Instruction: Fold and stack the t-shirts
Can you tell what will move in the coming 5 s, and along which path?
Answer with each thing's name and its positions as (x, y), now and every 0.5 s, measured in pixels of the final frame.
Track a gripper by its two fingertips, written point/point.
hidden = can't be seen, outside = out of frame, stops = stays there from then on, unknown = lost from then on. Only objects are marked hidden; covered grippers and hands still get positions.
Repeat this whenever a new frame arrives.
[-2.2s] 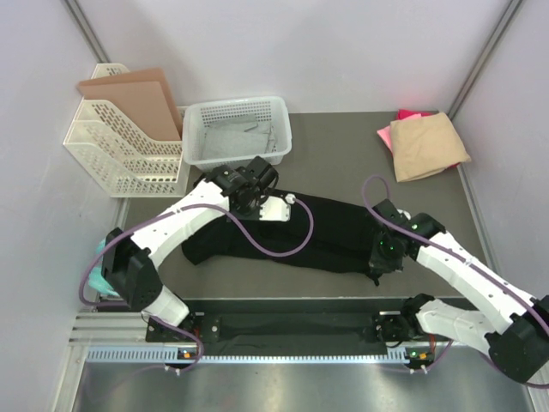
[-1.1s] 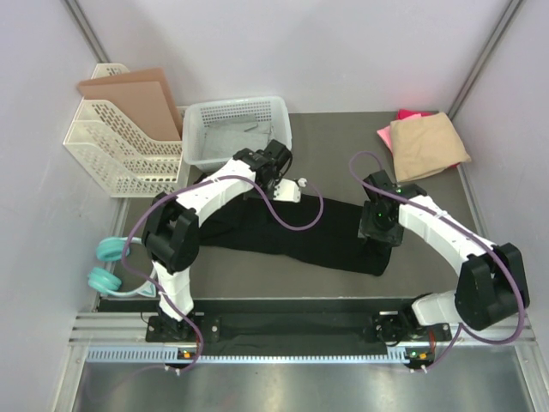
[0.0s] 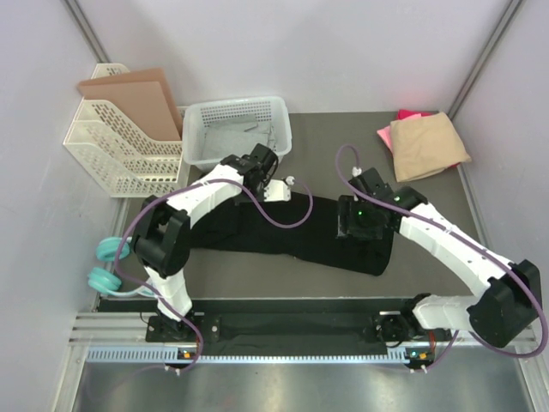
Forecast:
robot's left gripper: (238, 196)/(238, 196) (240, 196)/(240, 196) (239, 196)/(239, 196) (238, 196)/(238, 196) (244, 186)/(244, 186) (235, 168)/(240, 193) (220, 213)/(227, 237) (228, 204)/(238, 227) (233, 217)/(237, 228) (238, 210)/(238, 210) (234, 208)/(239, 219)
robot's right gripper: (338, 235)/(358, 236) (351, 248)/(371, 250) (368, 249)/(387, 253) (365, 228)/(383, 232) (356, 213)/(374, 217) (342, 250)/(359, 254) stops

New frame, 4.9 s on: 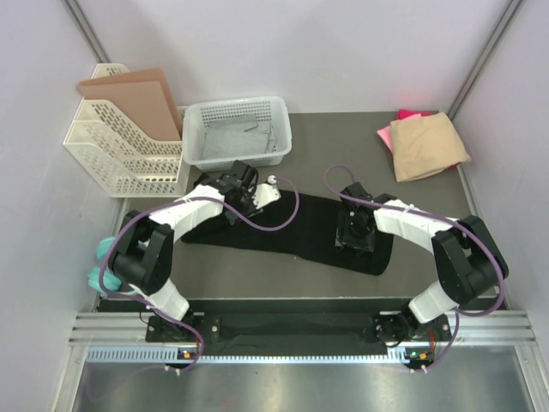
robot's left gripper: (234, 208)/(239, 219) (241, 206)/(246, 215) (237, 217)/(238, 220) (231, 215)/(231, 215) (231, 199)/(233, 202) (225, 200)/(230, 210) (230, 207)/(236, 217) (234, 211)/(235, 213) (231, 211)/(231, 211) (230, 189)/(236, 200) (233, 210)/(238, 220)

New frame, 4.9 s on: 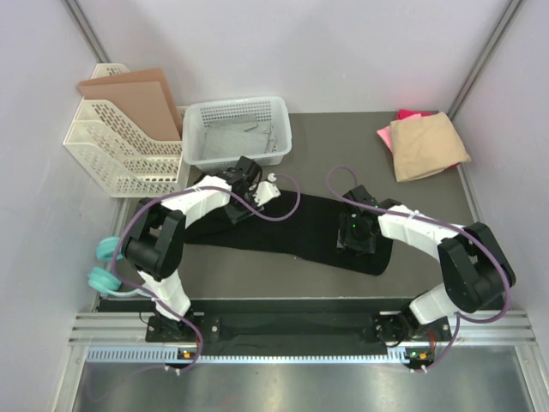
robot's left gripper: (233, 211)/(238, 221) (236, 200)/(240, 208) (233, 209)/(240, 220) (234, 214)/(234, 215) (228, 202)/(228, 202) (227, 181)/(227, 181) (227, 170)/(228, 171) (216, 159)/(227, 185) (207, 219)/(218, 245) (201, 215)/(214, 237) (191, 223)/(206, 245)
robot's right gripper: (340, 250)/(356, 253) (340, 250)/(356, 253) (340, 250)/(356, 253) (340, 250)/(356, 253) (340, 250)/(356, 253) (340, 250)/(356, 253) (340, 250)/(356, 253) (340, 250)/(356, 253) (341, 250)/(357, 252) (346, 246)/(361, 251) (351, 241)/(366, 247)

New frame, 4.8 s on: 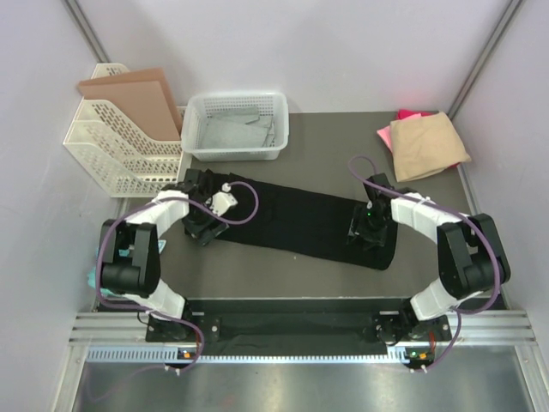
robot's left gripper: (191, 223)/(206, 244) (201, 190)/(218, 213) (228, 206)/(243, 226) (219, 216)/(234, 236) (214, 216)/(229, 237) (200, 219)/(215, 241) (191, 221)/(205, 244) (191, 216)/(205, 239) (212, 197)/(228, 219) (216, 215)/(230, 236) (216, 215)/(230, 237)
robot's right gripper: (350, 242)/(365, 248) (357, 235)/(373, 239) (361, 228)/(378, 233) (361, 206)/(379, 212) (376, 215)/(393, 223) (391, 208)/(410, 219) (392, 226)/(409, 237) (369, 219)/(389, 227) (362, 238)/(382, 245) (365, 242)/(385, 248) (383, 234)/(403, 242)

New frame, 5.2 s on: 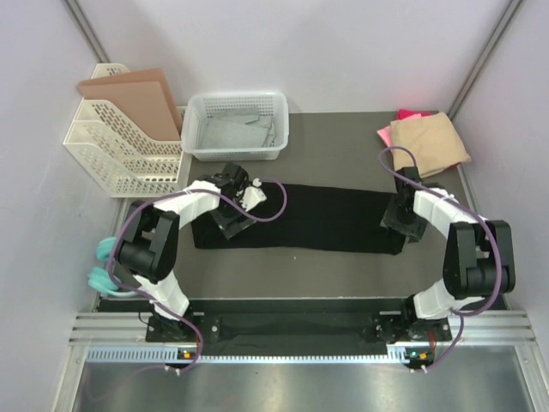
robot's left gripper: (216, 215)/(229, 237) (214, 215)/(229, 237) (214, 215)/(228, 237) (213, 216)/(227, 238) (211, 219)/(225, 241) (209, 224)/(222, 247) (201, 229)/(214, 251) (195, 233)/(208, 256) stops
robot's right gripper: (389, 233)/(409, 241) (379, 212)/(399, 219) (361, 239)/(381, 245) (372, 236)/(390, 242) (379, 236)/(397, 244) (386, 234)/(404, 241) (391, 219)/(411, 223) (419, 205)/(440, 215) (382, 223)/(404, 233) (367, 229)/(387, 238) (373, 230)/(394, 239)

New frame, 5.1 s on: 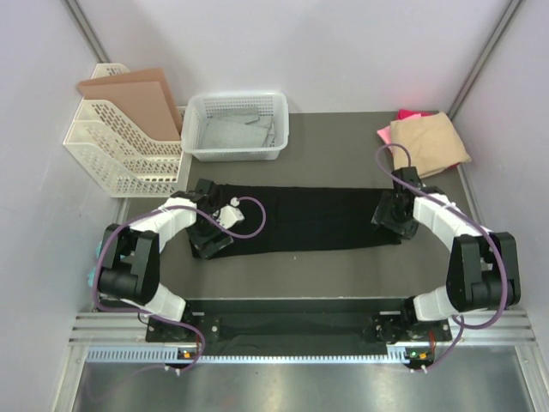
black t-shirt: (296, 220) (296, 220) (296, 220) (296, 220) (296, 220) (296, 220) (296, 220) (296, 221) (296, 222) (295, 222) (280, 221)
robot's right gripper: (377, 227)/(398, 236) (396, 230)/(416, 241) (391, 217)/(410, 229) (393, 212)/(410, 223) (391, 205)/(401, 213) (388, 210)/(388, 211) (382, 205)/(398, 219) (387, 216)/(396, 224) (392, 226)/(392, 227) (391, 212)/(391, 213) (320, 201)/(321, 201)

